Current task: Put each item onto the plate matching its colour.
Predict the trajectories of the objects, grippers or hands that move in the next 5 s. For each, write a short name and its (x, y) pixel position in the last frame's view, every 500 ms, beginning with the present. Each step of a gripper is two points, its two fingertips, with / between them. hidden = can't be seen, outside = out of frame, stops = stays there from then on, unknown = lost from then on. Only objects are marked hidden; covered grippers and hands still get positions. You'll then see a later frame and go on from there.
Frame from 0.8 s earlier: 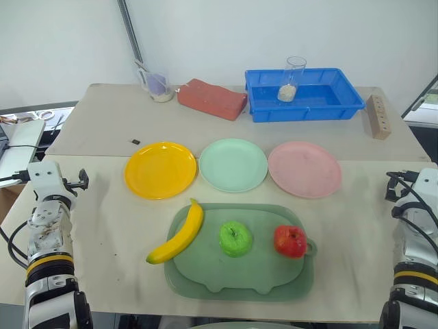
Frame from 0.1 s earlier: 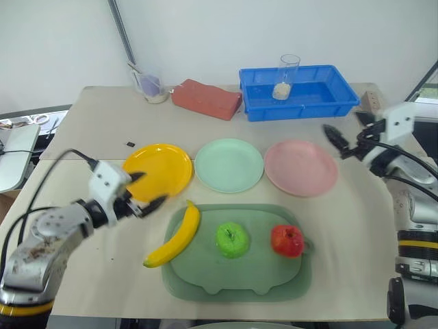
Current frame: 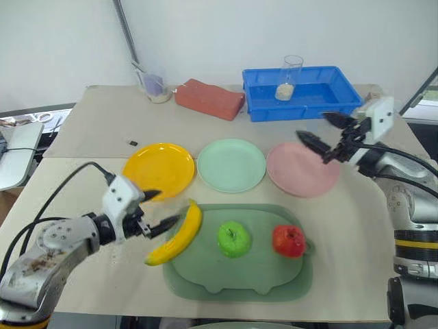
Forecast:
yellow banana: (179, 237) (183, 236) (165, 181) (160, 152) (173, 161) stops
green apple: (235, 239) (235, 239) (235, 239) (235, 239) (235, 239) (235, 239) (235, 239) (242, 236) (236, 198) (230, 160) (231, 163)
left gripper: (181, 216)/(162, 191) (201, 248)/(186, 221) (176, 193)/(161, 176) (164, 159)/(147, 148) (164, 154)/(142, 139) (207, 213)/(206, 176) (225, 255)/(235, 219) (234, 245)/(241, 220) (234, 205)/(233, 180) (235, 164)/(225, 140) (222, 221)/(227, 186)
right gripper: (296, 131)/(322, 114) (247, 228)/(243, 186) (230, 196)/(235, 156) (219, 171)/(231, 134) (227, 158)/(242, 128) (260, 202)/(268, 167) (268, 238)/(272, 198) (268, 238)/(272, 199) (267, 206)/(280, 173) (267, 174)/(287, 147) (289, 241)/(297, 207)

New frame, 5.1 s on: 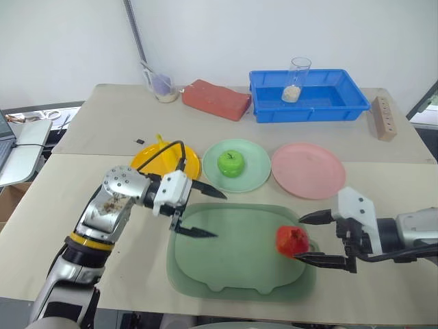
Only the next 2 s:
red pomegranate: (291, 242) (296, 244) (303, 215) (309, 186) (313, 169)
left gripper: (218, 236)/(227, 198) (225, 249)/(238, 206) (231, 220)/(235, 182) (237, 191)/(232, 158) (227, 158)/(213, 132)
right gripper: (293, 256)/(298, 221) (292, 261)/(296, 228) (297, 227)/(308, 201) (303, 193)/(320, 175) (314, 162)/(338, 149)

